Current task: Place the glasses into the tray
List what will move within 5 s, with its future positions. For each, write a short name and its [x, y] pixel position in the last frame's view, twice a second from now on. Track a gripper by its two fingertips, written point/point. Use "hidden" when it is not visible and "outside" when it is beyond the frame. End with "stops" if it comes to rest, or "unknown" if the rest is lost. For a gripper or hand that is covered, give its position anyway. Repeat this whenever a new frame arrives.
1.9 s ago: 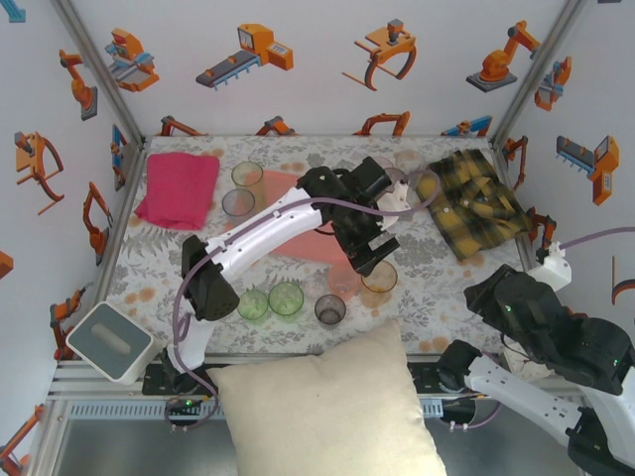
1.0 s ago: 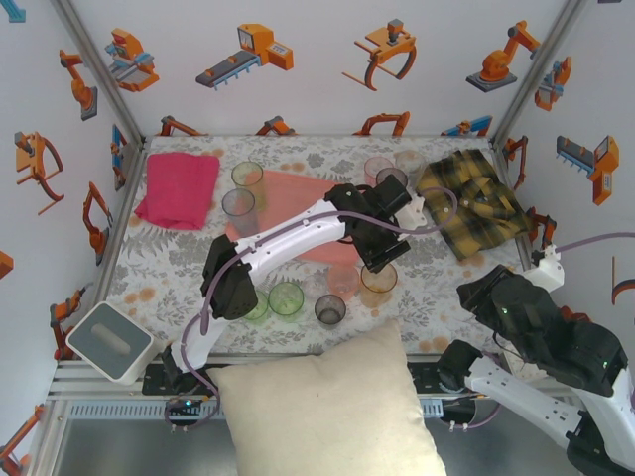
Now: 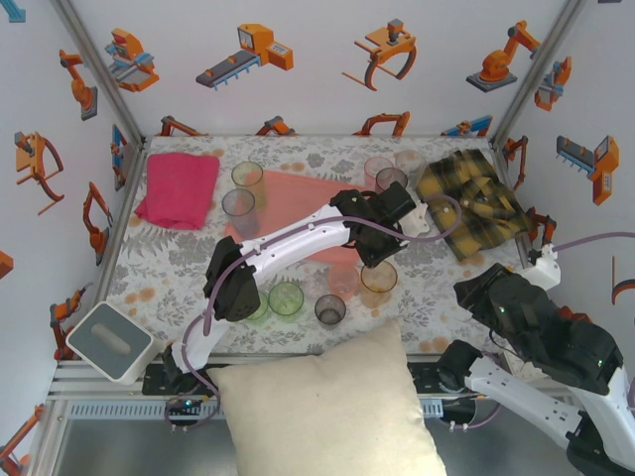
tall amber glass: [377, 284] [378, 269] [380, 255] [344, 198] [286, 149] [260, 141] [253, 148] [257, 154] [257, 156] stops
robot's left gripper: [385, 253]/[388, 259] [387, 254]/[388, 256] [389, 233]/[390, 236] [342, 170]/[344, 172] [272, 118]/[275, 119] [243, 119]/[246, 120] [239, 126]/[242, 126] [244, 131]/[247, 132] [245, 133]/[247, 134] stops
robot's right gripper: [475, 271]/[490, 281] [476, 271]/[491, 281] [476, 271]/[491, 281] [476, 272]/[491, 282] [472, 272]/[488, 282] [464, 271]/[480, 280] [461, 270]/[478, 280] [458, 269]/[474, 279] stops

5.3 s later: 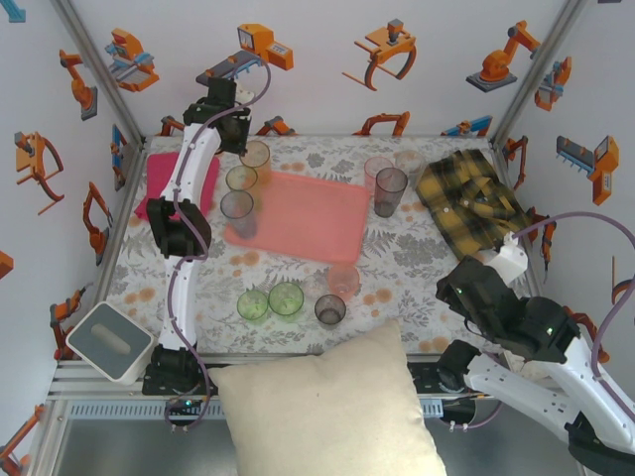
robot's left gripper: [243, 140]/[246, 140] [242, 139]/[248, 140] [239, 137]/[251, 141] [233, 136]/[256, 142] [206, 129]/[232, 135] [209, 196]/[228, 199] [210, 183]/[227, 185] [214, 195]/[227, 197] [217, 197]/[226, 198] [217, 192]/[223, 192] [218, 192]/[223, 193]

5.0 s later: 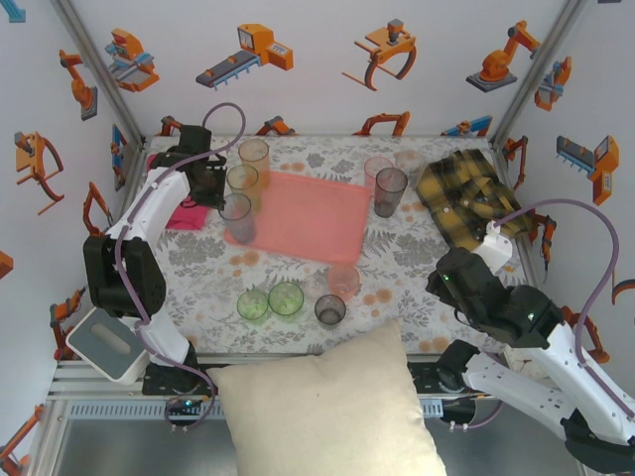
robot's left gripper: [218, 192]/[223, 193] [217, 192]/[223, 193] [212, 183]/[226, 185] [209, 181]/[230, 184] [193, 173]/[228, 179] [197, 192]/[232, 207] [203, 217]/[236, 234] [207, 217]/[239, 232] stops
robot's right gripper: [446, 262]/[464, 270] [445, 262]/[463, 270] [445, 262]/[464, 270] [447, 261]/[465, 270] [440, 248]/[465, 258] [413, 207]/[436, 216] [403, 178]/[423, 186] [403, 172]/[419, 180] [408, 175]/[421, 181] [411, 179]/[419, 182] [413, 182]/[416, 183]

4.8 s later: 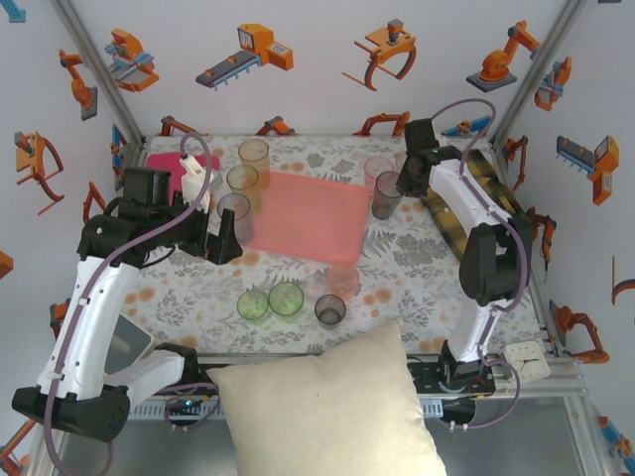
tall dark grey glass: [388, 194] [387, 197] [386, 199] [357, 206] [288, 221] [271, 226] [266, 230] [269, 225] stops
robot's left gripper: [207, 220]/[239, 235] [206, 219]/[238, 234] [195, 215]/[230, 226] [169, 212]/[208, 216] [162, 213]/[201, 214] [164, 215]/[203, 215] stops
robot's right gripper: [412, 180]/[417, 182] [415, 182]/[415, 182] [421, 181]/[421, 181] [389, 175]/[389, 175] [300, 189]/[300, 189] [288, 200]/[288, 200] [282, 202]/[282, 202] [286, 198]/[286, 198] [284, 199]/[284, 199] [283, 199]/[285, 198] [279, 196]/[287, 195]

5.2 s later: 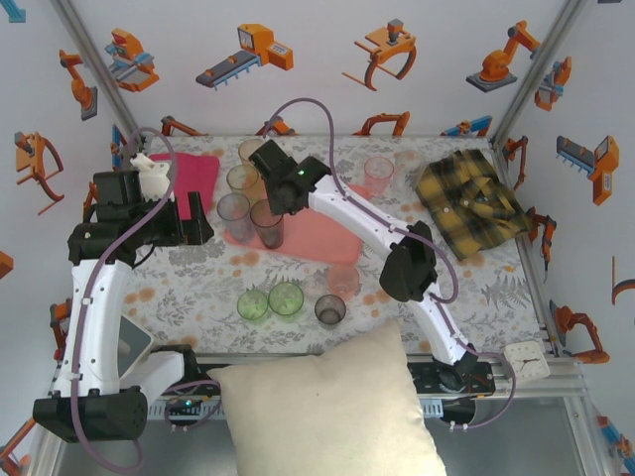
tall clear glass: [407, 172] [407, 172] [407, 172] [407, 172] [407, 172] [407, 172] [408, 176] [411, 180] [412, 180] [403, 179] [342, 176]
robot's right gripper: [278, 195]/[289, 193] [304, 170]/[319, 168] [398, 147]/[415, 150] [426, 144]/[442, 149] [427, 146]/[441, 150] [430, 151]/[442, 155] [434, 160]/[440, 162] [437, 163]/[437, 163] [443, 164]/[443, 164] [432, 160]/[432, 160] [360, 149]/[360, 149]

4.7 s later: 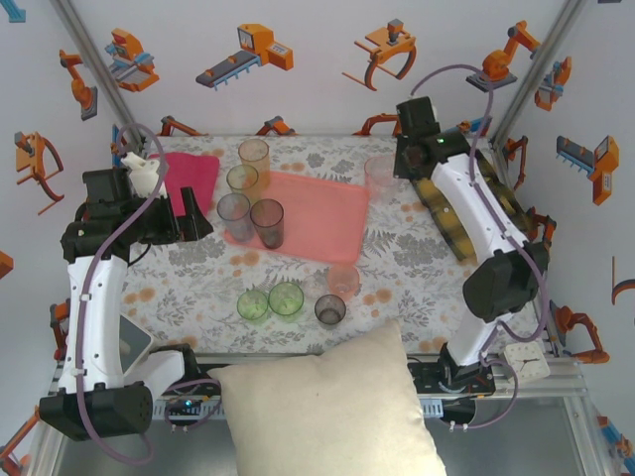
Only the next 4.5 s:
tall clear glass: [382, 178] [316, 174] [290, 183] [287, 186] [284, 189] [281, 191] [280, 190] [279, 188] stops
robot's right gripper: [409, 159]/[409, 159] [335, 150]/[335, 150] [310, 160]/[310, 160] [305, 163]/[305, 163] [303, 170]/[303, 170] [299, 171]/[301, 171] [297, 170]/[302, 170] [293, 167]/[301, 167] stops

